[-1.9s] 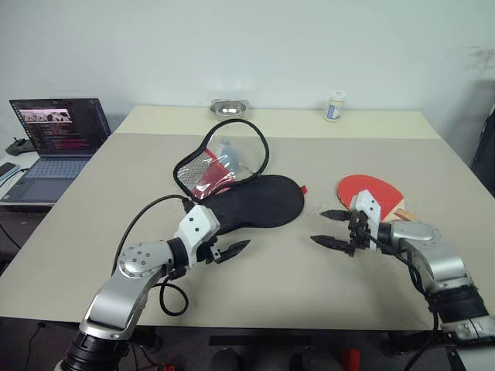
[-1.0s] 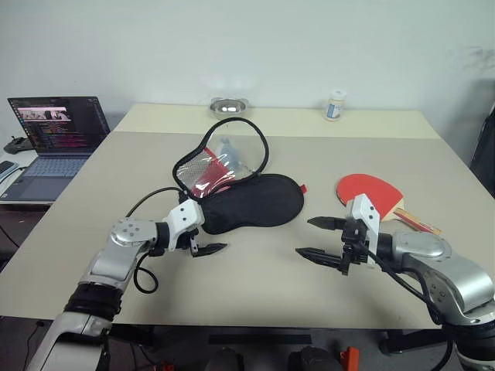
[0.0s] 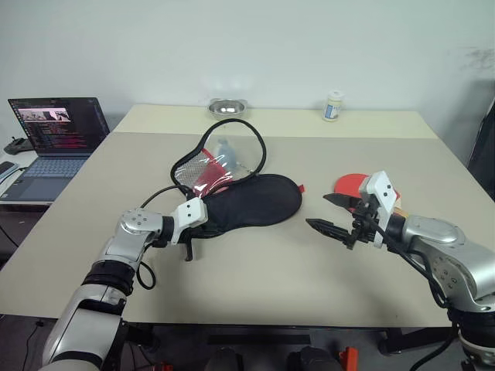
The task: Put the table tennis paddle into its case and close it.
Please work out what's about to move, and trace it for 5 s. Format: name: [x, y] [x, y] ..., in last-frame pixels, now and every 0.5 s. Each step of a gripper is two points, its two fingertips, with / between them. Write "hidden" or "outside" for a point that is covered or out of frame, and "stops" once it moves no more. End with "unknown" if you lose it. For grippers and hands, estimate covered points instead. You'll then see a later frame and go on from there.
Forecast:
red table tennis paddle: [379, 202] [375, 200] [371, 198] [370, 198] [370, 198] [370, 198] [370, 198] [370, 198] [370, 198] [363, 195] [359, 192]
black and red paddle case: [236, 181] [244, 185] [253, 189] [256, 191] [256, 190] [255, 190] [262, 191] [265, 191] [265, 191] [260, 191] [256, 191]
blue-grey plush zipper charm: [225, 157] [228, 159] [230, 161] [231, 162] [230, 162] [229, 162] [225, 163] [227, 163] [224, 163] [220, 164] [216, 166]
left gripper: [224, 232]/[222, 226] [240, 241]/[237, 230] [256, 251]/[252, 234] [243, 244]/[238, 224] [236, 239]/[230, 219] [230, 234]/[223, 214] [235, 242]/[230, 222] [237, 247]/[231, 226] [275, 234]/[269, 210] [286, 232]/[275, 212] [281, 231]/[271, 213]
right gripper: [305, 220]/[323, 196] [313, 223]/[332, 202] [321, 226]/[341, 209] [305, 233]/[322, 218] [289, 233]/[300, 222] [272, 233]/[278, 225] [304, 217]/[306, 214] [314, 210]/[325, 200] [358, 205]/[374, 193] [373, 213]/[386, 200] [372, 212]/[381, 202]

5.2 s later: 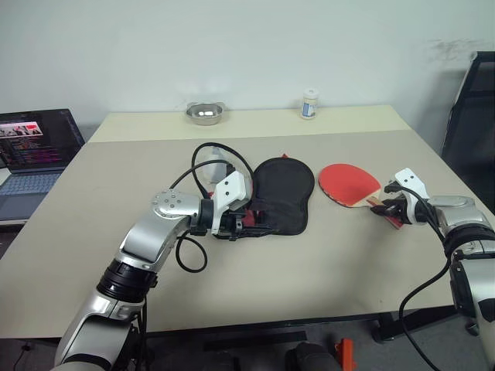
red table tennis paddle: [357, 191] [374, 165] [309, 157] [293, 173] [288, 182] [289, 181] [290, 185] [292, 185] [295, 185] [292, 184] [289, 182]
black and red paddle case: [254, 192] [257, 191] [260, 189] [254, 190] [254, 190] [255, 190] [257, 191] [260, 191] [270, 190] [291, 190] [286, 191]
left gripper: [278, 230]/[269, 213] [268, 226]/[259, 202] [247, 219]/[239, 198] [247, 221]/[239, 200] [235, 205]/[228, 184] [237, 206]/[229, 185] [235, 209]/[227, 189] [212, 211]/[206, 198] [228, 196]/[227, 193] [281, 174]/[279, 172] [247, 192]/[246, 189]
right gripper: [370, 209]/[379, 202] [381, 185]/[388, 180] [308, 182]/[316, 178] [292, 198]/[302, 194] [287, 204]/[297, 200] [287, 204]/[298, 200] [271, 185]/[292, 169] [299, 194]/[318, 172] [332, 199]/[344, 172] [339, 198]/[356, 176] [316, 201]/[334, 187]

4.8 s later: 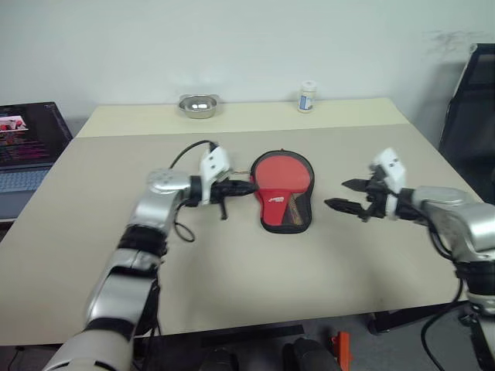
red table tennis paddle: [285, 182] [294, 182] [283, 184] [259, 203] [257, 222] [266, 235] [271, 243] [264, 244] stops
black and red paddle case: [283, 191] [292, 191] [283, 191] [259, 210] [257, 231] [265, 247] [271, 257] [264, 257] stops
blue-grey plush zipper charm: [214, 164] [222, 162] [215, 164] [211, 164] [214, 171] [219, 183] [222, 189] [214, 190] [217, 189] stops
left gripper: [259, 188]/[258, 185] [230, 197]/[229, 194] [227, 196]/[226, 194] [206, 234]/[205, 231] [209, 251]/[208, 248] [217, 259]/[216, 256] [222, 264]/[222, 262] [219, 247]/[216, 242] [222, 205]/[205, 185] [224, 206]/[209, 184] [223, 203]/[215, 192]
right gripper: [323, 201]/[341, 184] [304, 200]/[323, 191] [293, 201]/[297, 198] [264, 223]/[268, 220] [265, 247]/[269, 243] [277, 265]/[281, 260] [302, 282]/[311, 268] [260, 242]/[271, 215] [244, 241]/[258, 216] [239, 241]/[255, 218] [240, 241]/[255, 218]

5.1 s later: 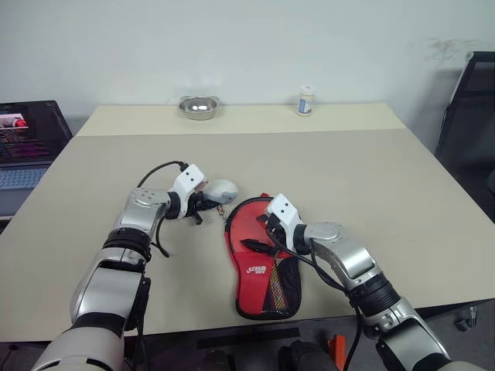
blue-grey plush zipper charm: [219, 192] [235, 182] [251, 173] [293, 176] [326, 188] [319, 188] [314, 185] [317, 184] [316, 185] [319, 189] [340, 216]
left gripper: [222, 202]/[217, 193] [238, 190]/[233, 182] [254, 178]/[250, 171] [294, 179]/[291, 172] [327, 193]/[323, 180] [323, 198]/[314, 173] [305, 196]/[293, 172] [283, 219]/[272, 192] [291, 246]/[283, 216] [291, 246]/[283, 216] [297, 246]/[289, 218]
right gripper: [240, 241]/[255, 218] [243, 246]/[257, 221] [245, 250]/[259, 224] [247, 255]/[261, 228] [247, 259]/[261, 232] [246, 260]/[260, 233] [264, 250]/[278, 222] [294, 221]/[309, 196] [300, 185]/[319, 167] [309, 189]/[319, 178] [336, 217]/[342, 211]

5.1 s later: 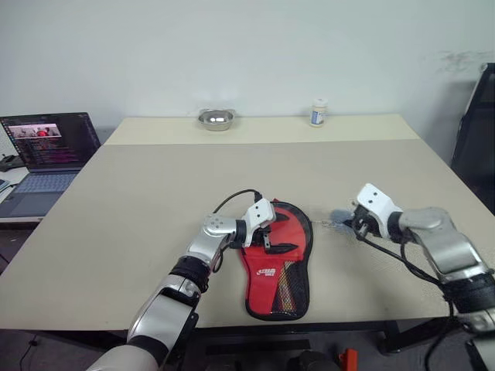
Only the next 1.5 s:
red table tennis paddle: [275, 248] [281, 253] [284, 256] [286, 256]
black and red paddle case: [276, 260] [281, 265] [284, 267] [286, 267]
blue-grey plush zipper charm: [345, 222] [352, 286] [356, 335] [359, 339]
left gripper: [299, 247]/[290, 218] [304, 252]/[297, 222] [307, 255]/[300, 225] [309, 256]/[302, 226]
right gripper: [342, 223]/[347, 217] [351, 292]/[356, 283] [355, 346]/[359, 334] [357, 356]/[361, 342]

